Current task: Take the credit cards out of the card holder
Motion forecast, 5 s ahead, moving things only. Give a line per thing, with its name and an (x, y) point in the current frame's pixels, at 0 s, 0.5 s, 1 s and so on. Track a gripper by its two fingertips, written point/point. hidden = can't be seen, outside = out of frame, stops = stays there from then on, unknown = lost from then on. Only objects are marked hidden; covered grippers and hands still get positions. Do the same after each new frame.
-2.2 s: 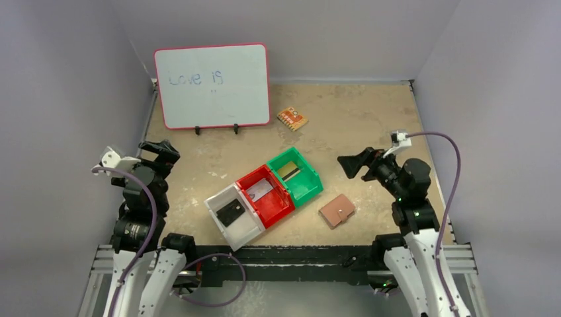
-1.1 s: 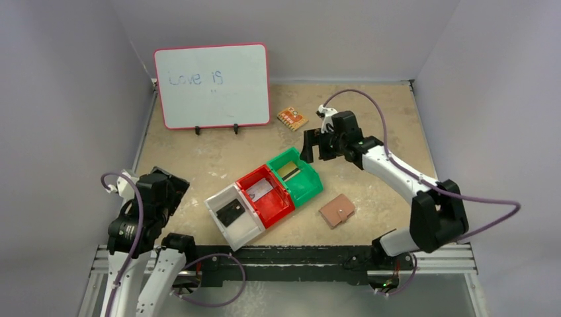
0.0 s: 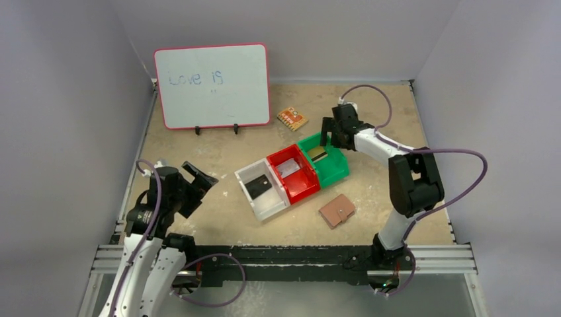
joined white, red and green bins: (293, 176) (293, 174) (293, 171) (293, 167) (291, 159) (291, 154) stops
robot's left gripper: (202, 201)/(216, 181) (224, 183)/(240, 169) (242, 182)/(258, 170) (243, 172)/(260, 161) (243, 155)/(262, 146) (243, 148)/(262, 139) (237, 149)/(257, 139) (217, 141)/(239, 129) (222, 170)/(242, 159) (237, 197)/(254, 187) (247, 190)/(264, 180)
robot's right gripper: (325, 139)/(349, 141) (328, 135)/(351, 139) (326, 150)/(347, 153) (321, 153)/(341, 157) (318, 147)/(337, 153) (318, 138)/(337, 145) (319, 130)/(339, 137) (349, 133)/(370, 146) (341, 186)/(359, 201) (339, 197)/(357, 212) (328, 191)/(344, 203)

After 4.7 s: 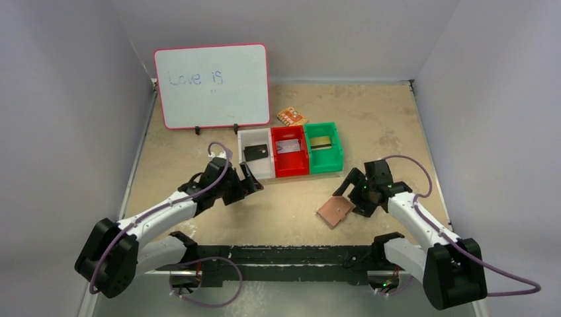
brown leather card holder: (335, 210) (323, 211) (318, 212) (314, 213) (311, 213) (307, 212) (283, 207) (280, 207) (280, 208) hidden hidden
robot's left gripper: (245, 196)/(261, 187) (248, 183)/(265, 174) (245, 179)/(263, 170) (240, 178)/(259, 170) (231, 189)/(250, 179) (238, 195)/(253, 187) (253, 202)/(269, 199) (262, 198)/(281, 197) (267, 199)/(288, 202) (273, 202)/(294, 208) (273, 203)/(290, 209)
robot's right gripper: (334, 193)/(352, 207) (323, 194)/(338, 203) (307, 197)/(323, 201) (317, 204)/(334, 208) (306, 209)/(321, 210) (308, 211)/(312, 211) (286, 204)/(286, 204) (295, 209)/(295, 209) (299, 212)/(302, 213) (306, 216)/(306, 216) (306, 217)/(306, 217)

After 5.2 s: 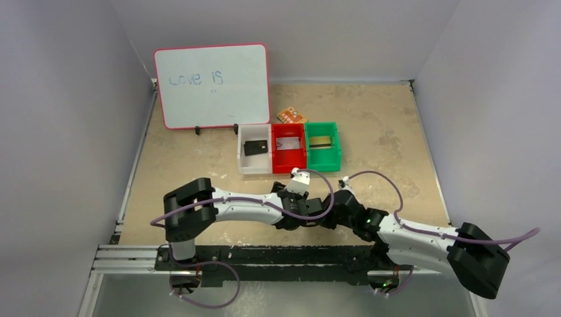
brown leather card holder: hidden hidden (288, 201) (292, 200) (299, 204) (302, 206) (301, 207) (300, 208) (298, 208) stops
robot's left gripper: (273, 201)/(288, 205) (260, 195)/(272, 196) (241, 198)/(258, 196) (250, 199)/(274, 196) (274, 196)/(297, 194) (303, 207)/(312, 207) (301, 209)/(307, 209) (296, 207)/(302, 207) (277, 194)/(290, 193) (267, 195)/(281, 195) (265, 200)/(274, 200)
robot's right gripper: (306, 216)/(306, 216) (294, 192)/(294, 192) (289, 189)/(289, 189) (314, 201)/(314, 201) (325, 208)/(325, 208) (324, 204)/(326, 206) (316, 195)/(319, 197) (305, 195)/(307, 196) (297, 197)/(300, 197) (295, 196)/(297, 196) (297, 191)/(300, 192)

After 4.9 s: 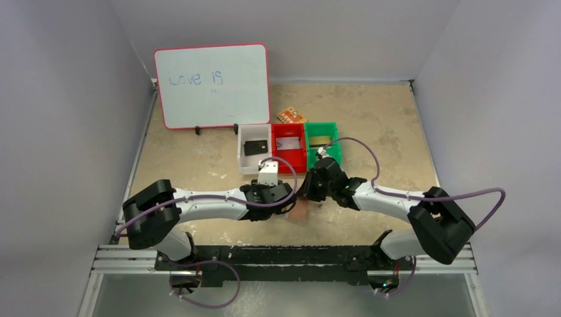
robot's left gripper: (264, 200)/(275, 200) (266, 200)/(276, 200) (275, 199)/(288, 200) (286, 205)/(294, 206) (287, 205)/(295, 205) (279, 200)/(289, 200) (270, 195)/(282, 195) (267, 195)/(282, 195) (271, 198)/(278, 198) (274, 202)/(277, 202) (275, 202)/(277, 202)
robot's right gripper: (295, 193)/(298, 194) (299, 185)/(303, 186) (298, 185)/(302, 186) (301, 183)/(303, 184) (293, 192)/(295, 193) (292, 198)/(294, 199) (291, 198)/(294, 199) (291, 198)/(294, 199) (290, 198)/(293, 198) (288, 200)/(289, 201) (288, 200)/(288, 201)

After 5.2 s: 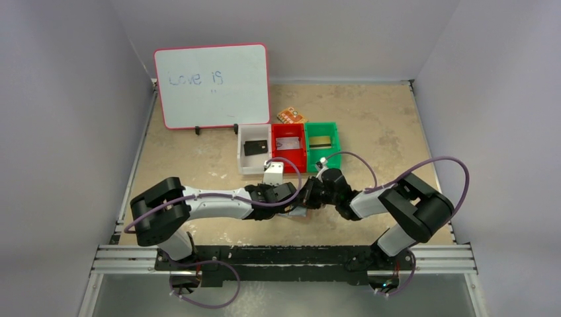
gold credit card with black stripe: hidden hidden (294, 207) (294, 206) (294, 206) (297, 206) (298, 206) (299, 206) (303, 205) (313, 195) (325, 179)
robot's left gripper: (275, 202)/(277, 202) (277, 201)/(279, 201) (277, 201)/(280, 201) (275, 198)/(280, 197) (288, 196)/(292, 196) (287, 200)/(290, 200) stops
robot's right gripper: (288, 200)/(288, 200) (293, 202)/(293, 202) (297, 203)/(297, 203) (298, 203)/(298, 203) (298, 201)/(298, 201) (301, 202)/(301, 202) (300, 203)/(302, 204) (298, 200)/(300, 201) (302, 201)/(302, 201) (315, 191)/(315, 191) (327, 181)/(327, 181)

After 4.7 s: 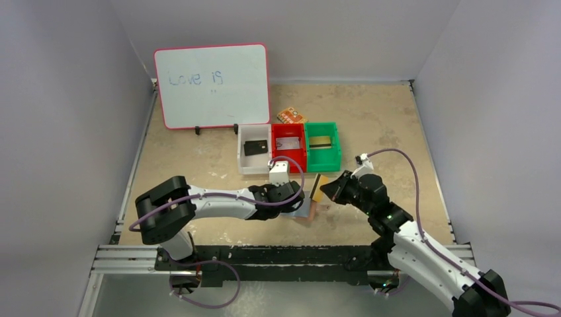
gold credit card with black stripe: (319, 187) (330, 173) (340, 156) hidden hidden hidden hidden hidden hidden hidden hidden
robot's left gripper: (286, 201)/(289, 201) (290, 202)/(292, 202) (297, 205)/(300, 205) (299, 205)/(302, 206) (296, 208)/(300, 208) (293, 207)/(299, 207) stops
robot's right gripper: (321, 186)/(321, 186) (333, 172)/(333, 172) (344, 156)/(344, 156) (341, 145)/(341, 145) (336, 144)/(336, 144) (323, 135)/(323, 135) (322, 136)/(322, 136) (320, 135)/(320, 135) (320, 135)/(321, 134) (322, 139)/(323, 134) (322, 139)/(324, 133)

